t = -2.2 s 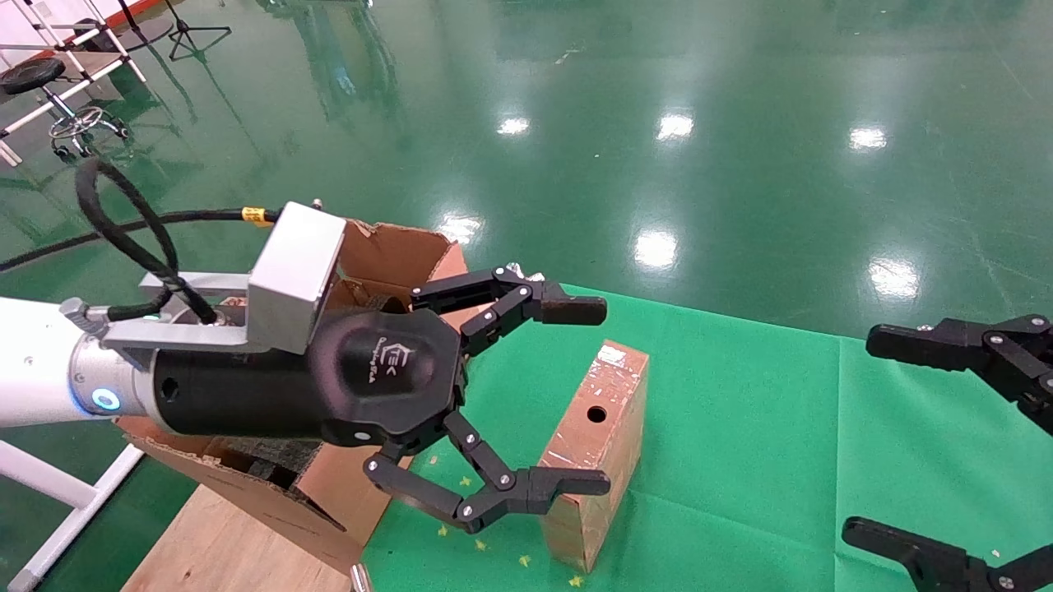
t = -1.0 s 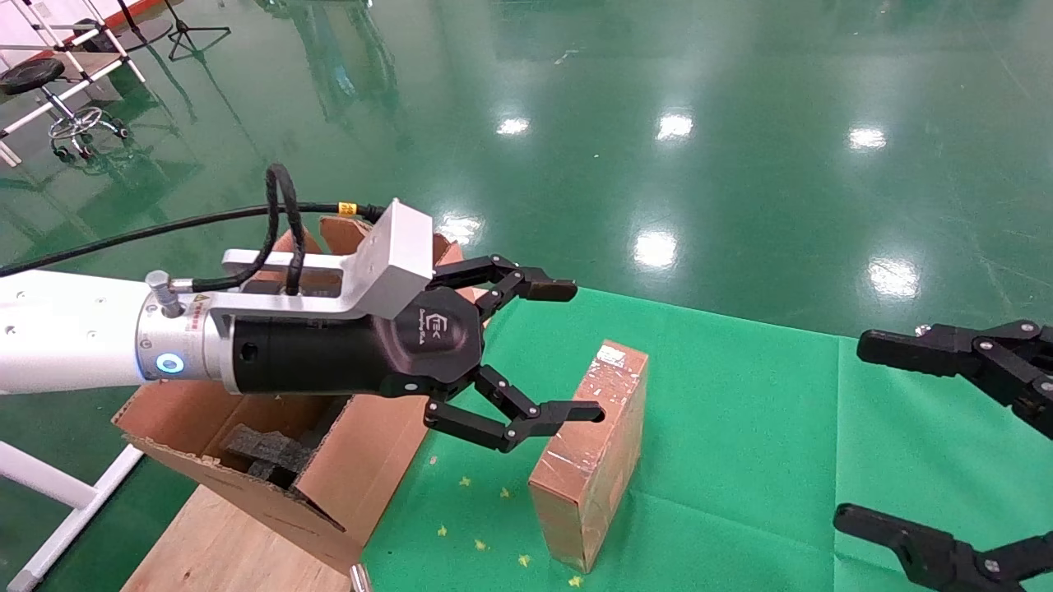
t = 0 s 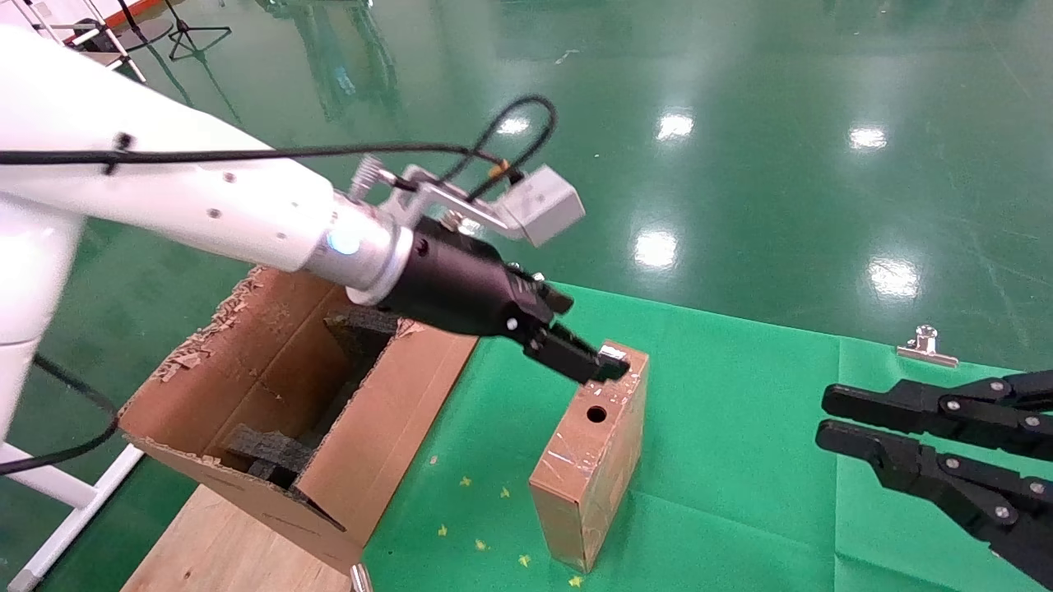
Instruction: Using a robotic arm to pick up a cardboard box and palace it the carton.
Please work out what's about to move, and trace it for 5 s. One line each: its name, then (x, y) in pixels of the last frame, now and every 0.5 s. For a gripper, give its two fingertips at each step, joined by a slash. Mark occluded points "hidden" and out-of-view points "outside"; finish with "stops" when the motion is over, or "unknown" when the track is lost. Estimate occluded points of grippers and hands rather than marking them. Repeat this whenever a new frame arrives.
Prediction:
small brown cardboard box: (592, 455) (592, 455) (594, 455) (587, 455) (587, 455) (587, 457) (537, 318) (404, 210) (285, 270) (271, 339) (273, 358)
robot's left gripper: (615, 378)/(578, 320) (641, 431)/(601, 368) (621, 476)/(589, 406) (606, 476)/(577, 404) (608, 473)/(581, 407) (607, 462)/(588, 417) (575, 358)/(566, 337) (377, 166)/(367, 152) (276, 254)/(266, 244) (259, 297)/(248, 289) (251, 308)/(239, 301)
robot's right gripper: (965, 502)/(971, 457) (965, 484)/(966, 473) (965, 483)/(966, 474) (965, 483)/(966, 473) (965, 493)/(969, 464) (971, 531)/(984, 436) (996, 582)/(1015, 411) outside/(1029, 403) stops

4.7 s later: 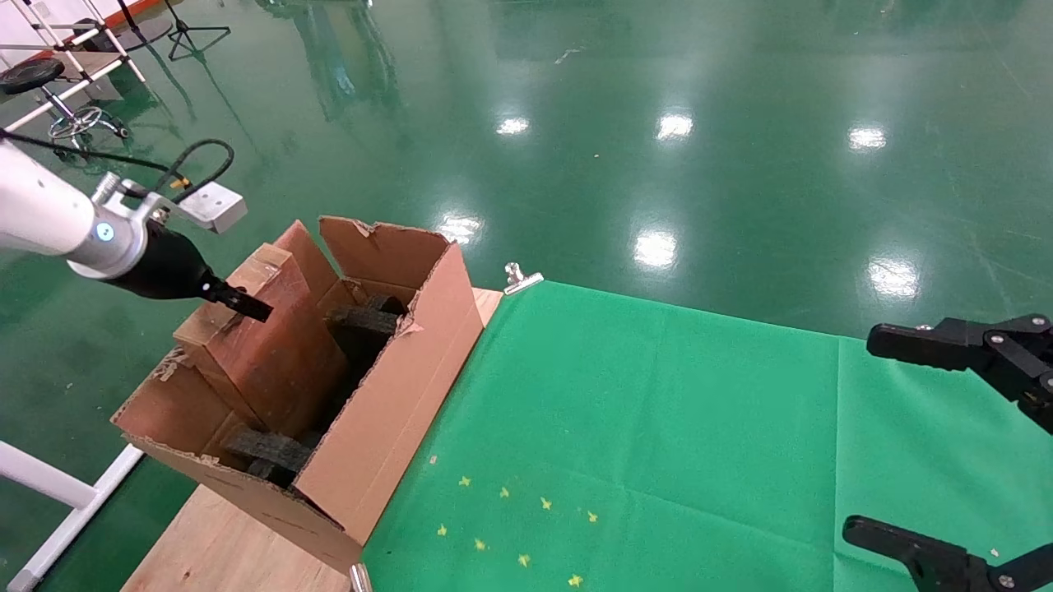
small brown cardboard box: (268, 347) (276, 365) (285, 382) (290, 393) (297, 397) (327, 414) stops
robot's left gripper: (254, 301)/(243, 294) (254, 324)/(243, 317) (273, 370)/(264, 364) (283, 378)/(273, 372) (290, 356)/(271, 345) (314, 278)/(279, 258) (325, 259)/(284, 229) (389, 267)/(353, 233) (470, 288)/(442, 242) (536, 332)/(517, 263) (576, 436)/(574, 315)

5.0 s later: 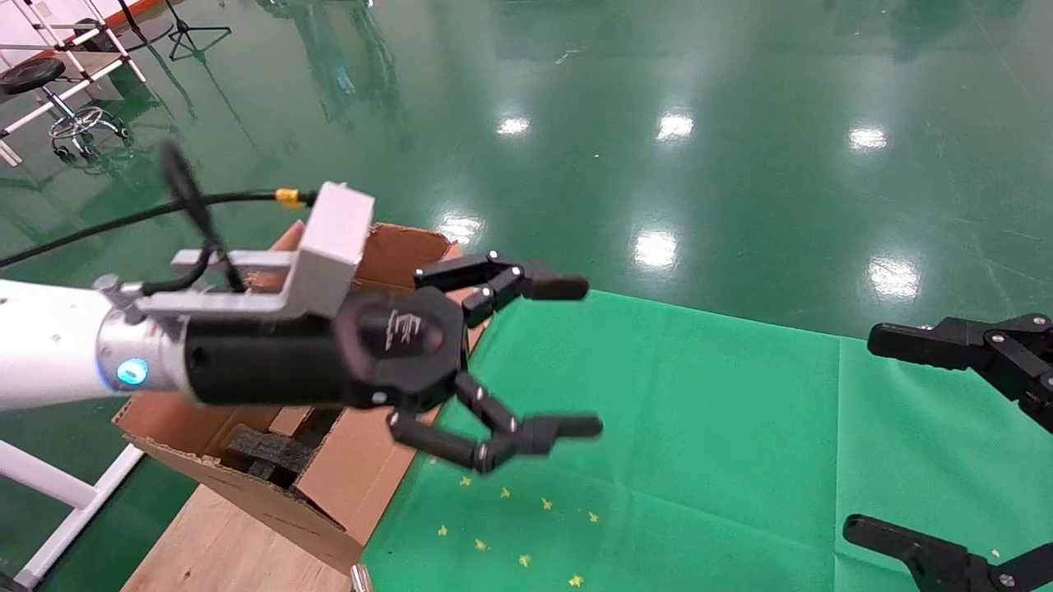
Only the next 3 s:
robot's left gripper: (576, 436)/(574, 315) (577, 519)/(589, 359) (577, 500)/(586, 349) stops

